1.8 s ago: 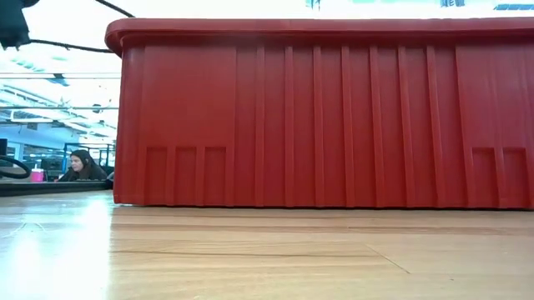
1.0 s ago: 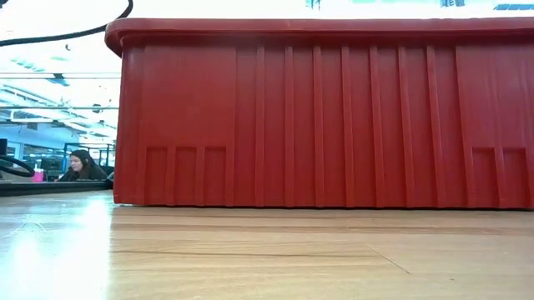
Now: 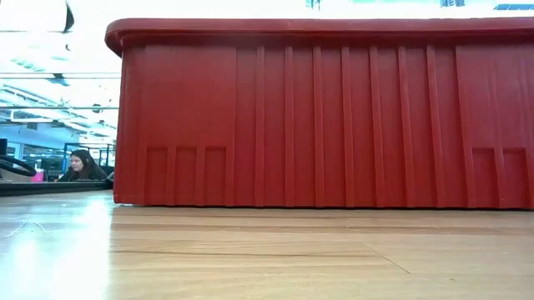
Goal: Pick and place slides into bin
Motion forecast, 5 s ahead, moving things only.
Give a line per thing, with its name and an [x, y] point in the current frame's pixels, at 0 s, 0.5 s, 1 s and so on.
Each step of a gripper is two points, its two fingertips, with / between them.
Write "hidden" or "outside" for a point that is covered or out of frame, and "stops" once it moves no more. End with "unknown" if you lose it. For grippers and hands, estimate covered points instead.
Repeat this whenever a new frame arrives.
black slide sandal: [21, 8] [13, 27] hidden [240, 7] hidden hidden hidden hidden hidden hidden hidden
robot's left gripper: outside outside outside outside [230, 70]/[230, 69] [207, 104]/[206, 104] [225, 107]/[225, 107] [236, 134]/[234, 133] [241, 132]/[227, 124] [234, 75]/[216, 63] outside

